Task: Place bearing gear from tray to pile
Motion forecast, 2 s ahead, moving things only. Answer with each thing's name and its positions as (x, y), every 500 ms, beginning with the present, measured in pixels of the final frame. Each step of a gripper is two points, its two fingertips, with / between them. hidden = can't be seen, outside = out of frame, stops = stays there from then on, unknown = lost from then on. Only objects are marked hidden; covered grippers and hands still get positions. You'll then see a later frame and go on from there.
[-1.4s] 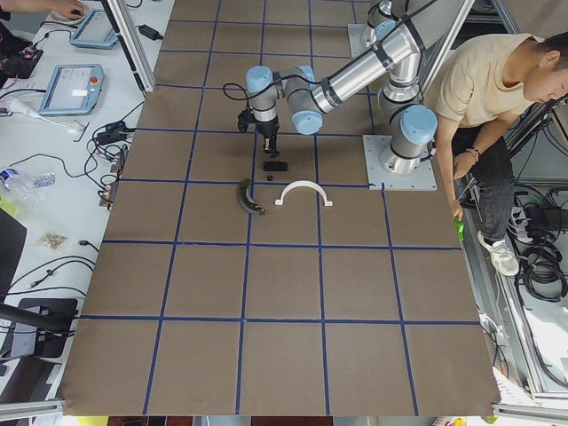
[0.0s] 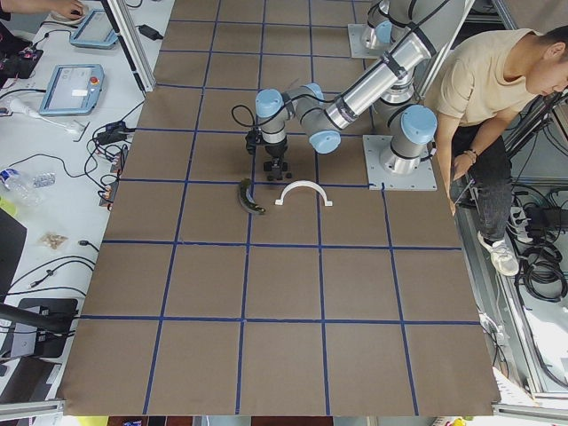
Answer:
robot's left gripper: (281, 180)/(283, 161) (264, 141)/(267, 122) (265, 88)/(267, 69) (280, 76)/(280, 58) (281, 67)/(282, 50)

